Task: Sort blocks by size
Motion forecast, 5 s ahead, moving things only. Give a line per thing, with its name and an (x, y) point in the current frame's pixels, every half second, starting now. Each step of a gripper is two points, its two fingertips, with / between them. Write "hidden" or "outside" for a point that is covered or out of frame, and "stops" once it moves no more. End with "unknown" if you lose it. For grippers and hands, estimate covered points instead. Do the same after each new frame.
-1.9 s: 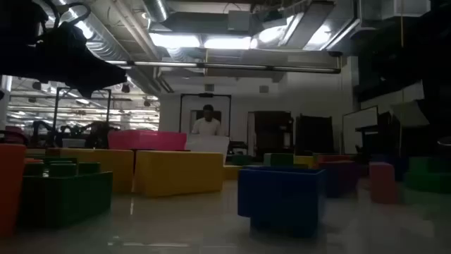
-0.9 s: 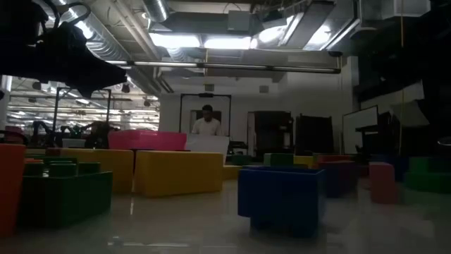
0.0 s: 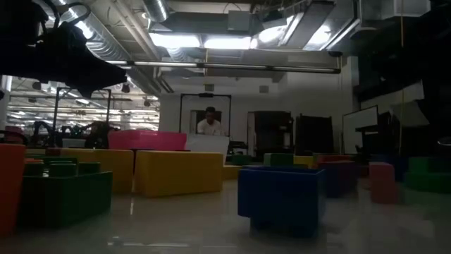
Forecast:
robot's left gripper: (126, 81)/(125, 76) (127, 72)/(126, 66) (126, 51)/(128, 45) (121, 73)/(125, 70) (87, 113)/(96, 112) (75, 132)/(85, 134) (71, 144)/(80, 147) (73, 144)/(82, 147) (67, 150)/(75, 154) (71, 152)/(78, 155) (69, 155)/(80, 160)
robot's right gripper: (401, 48)/(375, 62) (400, 47)/(374, 61) (360, 47)/(354, 58) (354, 57)/(353, 66) (365, 47)/(355, 58) (389, 37)/(367, 51) stops

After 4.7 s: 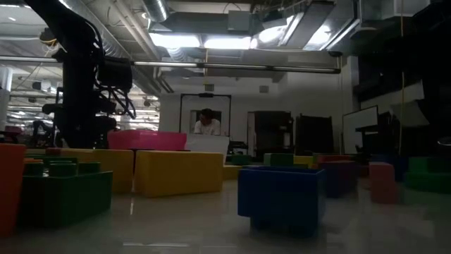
robot's left gripper: (69, 153)/(78, 157) (72, 157)/(83, 162) (73, 159)/(79, 162) (75, 142)/(83, 142) (126, 106)/(132, 100) (155, 111)/(161, 104) (158, 124)/(165, 117) stops
robot's right gripper: (389, 37)/(367, 51) (389, 39)/(367, 53) (378, 46)/(361, 58) (369, 47)/(357, 59) (361, 30)/(355, 42) (337, 40)/(339, 46) (286, 79)/(292, 80) (249, 125)/(254, 123) (245, 136)/(244, 127) (253, 144)/(248, 134) (250, 139)/(245, 130)

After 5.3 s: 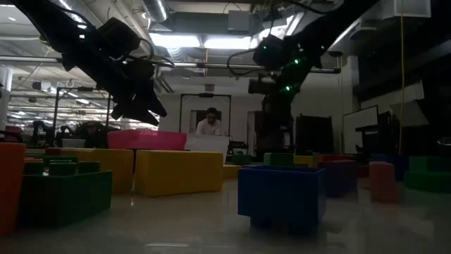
dark green block: hidden hidden hidden hidden hidden (266, 147) (231, 111) (202, 114) (202, 122) hidden hidden
robot's left gripper: (158, 124)/(165, 117) (158, 124)/(165, 117) (158, 124)/(165, 117) (157, 125)/(164, 118) (157, 125)/(164, 117) (157, 125)/(164, 117) (158, 124)/(165, 117) (167, 108)/(170, 101) (137, 87)/(133, 71) (115, 89)/(108, 73) (103, 125)/(102, 122)
robot's right gripper: (261, 131)/(261, 126) (273, 129)/(282, 131) (273, 140)/(284, 142) (274, 152)/(285, 152) (280, 164)/(290, 163) (264, 148)/(268, 148) (220, 106)/(223, 109) (190, 101)/(194, 104) (191, 102)/(198, 105) (195, 90)/(204, 95) (237, 53)/(241, 63)

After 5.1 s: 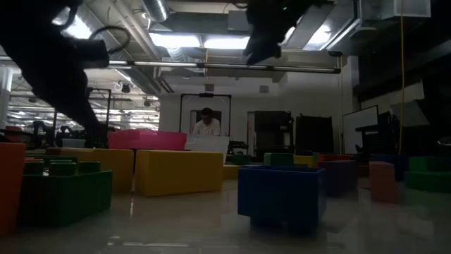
red block: hidden hidden hidden hidden hidden hidden hidden hidden hidden (150, 91) (174, 87)
robot's left gripper: (101, 133)/(100, 132) (96, 151)/(97, 154) (96, 157)/(97, 161) (107, 154)/(108, 154) (133, 105)/(134, 104) (120, 122)/(126, 115) (116, 147)/(124, 142) (115, 165)/(124, 163) (118, 163)/(119, 164) (159, 97)/(162, 92) (178, 91)/(185, 89)
robot's right gripper: (247, 48)/(250, 58) (273, 47)/(275, 58) (274, 37)/(274, 50) (286, 34)/(282, 48) (294, 42)/(288, 53) (294, 41)/(288, 53) (304, 49)/(294, 64) (303, 78)/(293, 91) (260, 84)/(249, 95) (223, 94)/(221, 104) (206, 104)/(207, 118)

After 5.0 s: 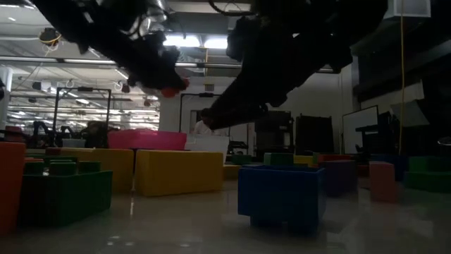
red block: (174, 87) (175, 112) (173, 117) (175, 116) hidden hidden hidden hidden hidden hidden hidden
yellow block: (303, 162) (303, 162) (303, 162) (303, 162) (303, 162) (304, 162) (305, 162) (277, 140) (242, 111) (221, 95) hidden
robot's left gripper: (178, 91)/(185, 89) (178, 117)/(186, 116) (174, 121)/(182, 120) (178, 117)/(186, 116) (174, 122)/(186, 120) (187, 120)/(197, 116) (194, 117)/(203, 114) (206, 110)/(212, 107) (206, 80)/(209, 74) (178, 68)/(172, 57) (147, 87)/(138, 71)
robot's right gripper: (206, 104)/(207, 118) (196, 99)/(198, 113) (195, 98)/(197, 113) (195, 98)/(197, 113) (251, 108)/(254, 116) (276, 138)/(284, 138) (288, 162)/(294, 160) (280, 157)/(281, 156) (222, 101)/(224, 101) (207, 90)/(209, 91) (199, 101)/(203, 101)

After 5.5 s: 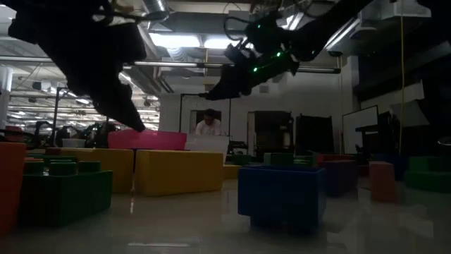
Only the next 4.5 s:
small dark blue block: hidden hidden hidden (156, 147) (187, 90) (160, 113) hidden hidden hidden hidden
robot's left gripper: (141, 130)/(136, 120) (141, 147)/(138, 143) (140, 161)/(139, 161) (158, 149)/(158, 148) (185, 89)/(187, 86) (159, 113)/(162, 113) (153, 118)/(162, 118) (153, 118)/(162, 118) (158, 108)/(163, 106) (132, 101)/(131, 93)
robot's right gripper: (208, 91)/(212, 92) (232, 70)/(234, 73) (251, 71)/(249, 75) (282, 80)/(278, 85) (285, 80)/(280, 87) (297, 115)/(294, 116) (289, 134)/(290, 133) (285, 161)/(286, 160) (278, 167)/(279, 166) (222, 104)/(223, 103)

